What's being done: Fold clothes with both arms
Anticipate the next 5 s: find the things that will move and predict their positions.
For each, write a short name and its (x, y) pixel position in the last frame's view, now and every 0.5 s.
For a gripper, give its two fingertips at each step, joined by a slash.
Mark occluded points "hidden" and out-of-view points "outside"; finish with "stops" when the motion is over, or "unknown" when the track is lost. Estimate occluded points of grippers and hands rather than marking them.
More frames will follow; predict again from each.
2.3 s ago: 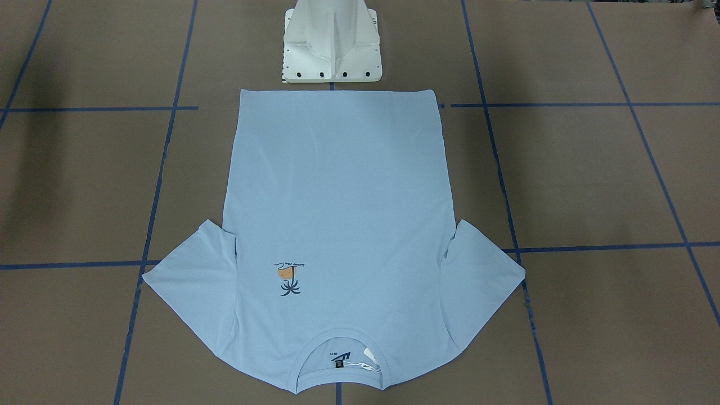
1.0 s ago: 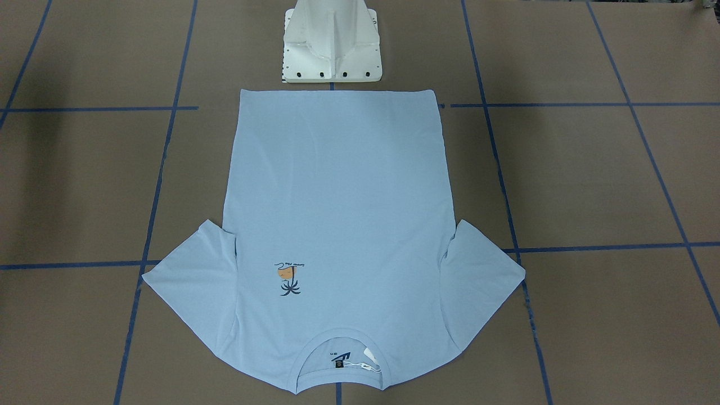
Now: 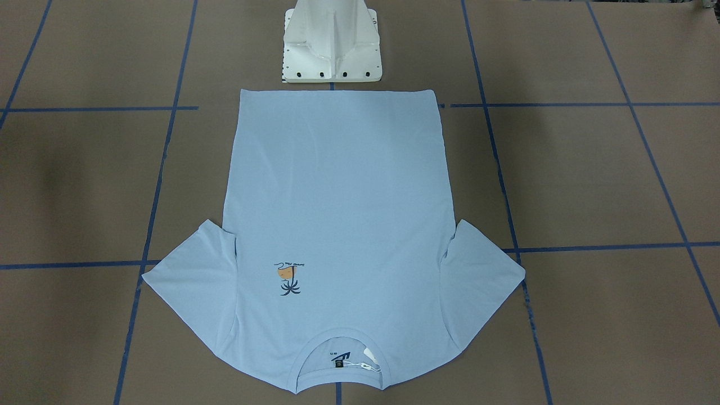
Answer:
robot's right gripper: outside (13, 213)/outside (29, 221)/outside (64, 223)/(9, 238) (79, 237)/(25, 249) (136, 282)/(91, 291) (164, 279)/(130, 285) (161, 276)/(132, 280) (157, 276)/(136, 279) (155, 275)/(146, 277) (170, 264)/(170, 264)

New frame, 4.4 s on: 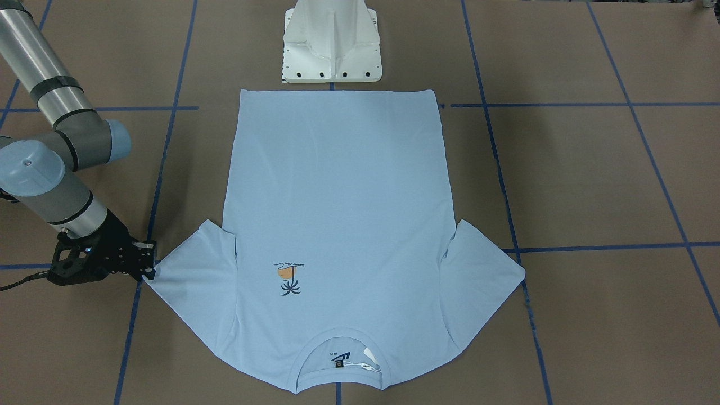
robot's left gripper: outside outside outside outside outside outside outside/(719, 146) (677, 214)/(631, 205) (621, 248)/(584, 244) (558, 265)/(535, 267) (537, 273)/(518, 276)
robot's right gripper: (155, 276)/(144, 277) (160, 270)/(160, 270) (220, 248)/(219, 248) (273, 259)/(273, 259) (282, 269)/(281, 269) (297, 275)/(287, 274) (288, 286)/(241, 285) (157, 297)/(98, 308) (107, 294)/(47, 306) stops

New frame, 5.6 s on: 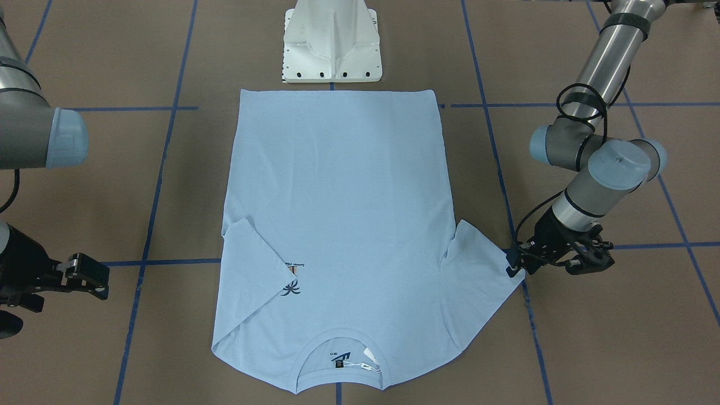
robot's left gripper: (527, 273)/(508, 275) (517, 273)/(513, 273) (500, 276)/(500, 276) (441, 267)/(440, 267) (409, 269)/(409, 269) (416, 263)/(401, 265) (441, 214)/(405, 212) (453, 146)/(420, 138) (441, 109)/(411, 104) (436, 100)/(412, 98) (435, 95)/(415, 95)
robot's right gripper: (106, 293)/(46, 305) (106, 293)/(47, 305) (108, 293)/(49, 304) (109, 293)/(49, 304) (112, 291)/(54, 303) (132, 278)/(76, 289) (184, 207)/(137, 212) (238, 120)/(199, 121) (255, 86)/(224, 87) stops

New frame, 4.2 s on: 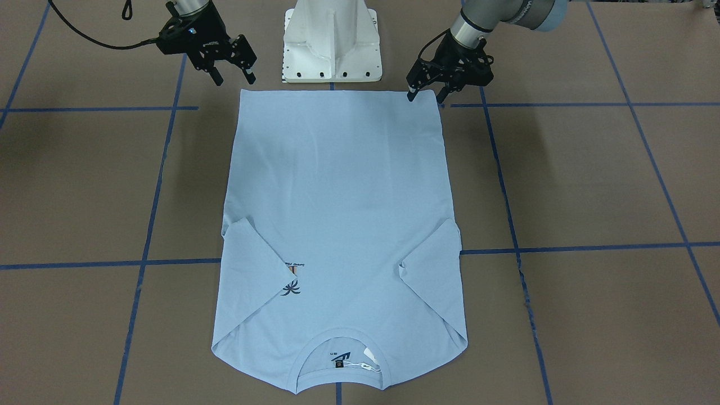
light blue T-shirt: (339, 239) (339, 239) (339, 239) (339, 239) (339, 239) (339, 239) (339, 239) (339, 239) (339, 239) (339, 239) (339, 218)
robot's left gripper: (437, 103)/(409, 100) (436, 97)/(414, 96) (433, 95)/(415, 95) (432, 95)/(417, 95) (424, 95)/(423, 95) (419, 91)/(418, 91) (417, 90)/(417, 90) (416, 89)/(415, 89) (415, 88)/(414, 88) (414, 86)/(414, 86) (410, 56)/(410, 56)
robot's right gripper: (253, 83)/(222, 85) (252, 85)/(221, 86) (251, 86)/(221, 87) (252, 87)/(221, 88) (252, 87)/(223, 88) (247, 89)/(226, 83) (254, 92)/(237, 86) (252, 95)/(237, 90) (248, 97)/(236, 93) (243, 95)/(242, 95) (239, 73)/(238, 73)

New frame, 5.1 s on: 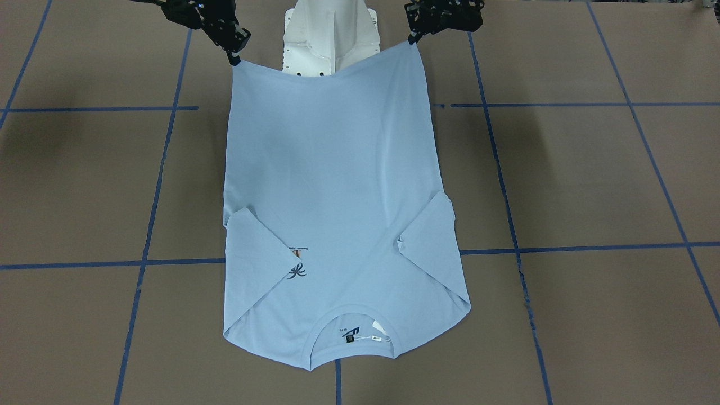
light blue T-shirt: (339, 215) (342, 198) (346, 186) (349, 212) (351, 222) stops
robot's left gripper: (410, 46)/(410, 46) outside (444, 59)/(443, 59) (470, 121)/(470, 121) (477, 191)/(477, 191) (481, 237)/(480, 237) (478, 243)/(478, 243) (476, 246)/(475, 247) (479, 244)/(471, 244) (497, 211)/(460, 208) (478, 171)/(444, 169)
robot's right gripper: (236, 65)/(236, 65) (214, 27)/(213, 27) (220, 71)/(219, 71) (221, 141)/(220, 141) (244, 213)/(243, 213) (239, 240)/(239, 240) (228, 250)/(228, 250) (227, 254)/(227, 254) (236, 261)/(221, 256) (245, 262)/(202, 251) (245, 262)/(201, 251)

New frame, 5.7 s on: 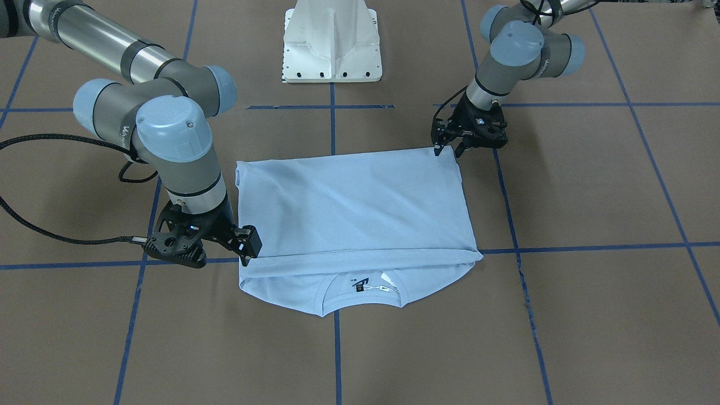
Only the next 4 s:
light blue T-shirt: (352, 227) (352, 227) (357, 228) (372, 229) (406, 254) (432, 276) (442, 288) stops
robot's left gripper: (455, 157)/(435, 155) (450, 153)/(435, 152) (449, 152)/(447, 152) (481, 172)/(481, 172) (542, 251)/(541, 251) (572, 336)/(572, 336) (594, 342)/(574, 339) (606, 322)/(558, 312) (605, 320)/(557, 309)
robot's right gripper: (246, 261)/(202, 250) (246, 261)/(202, 250) (247, 261)/(203, 250) (248, 261)/(204, 250) (250, 259)/(206, 249) (250, 255)/(206, 245) (270, 246)/(226, 237) (326, 233)/(288, 224) (347, 224)/(322, 219)

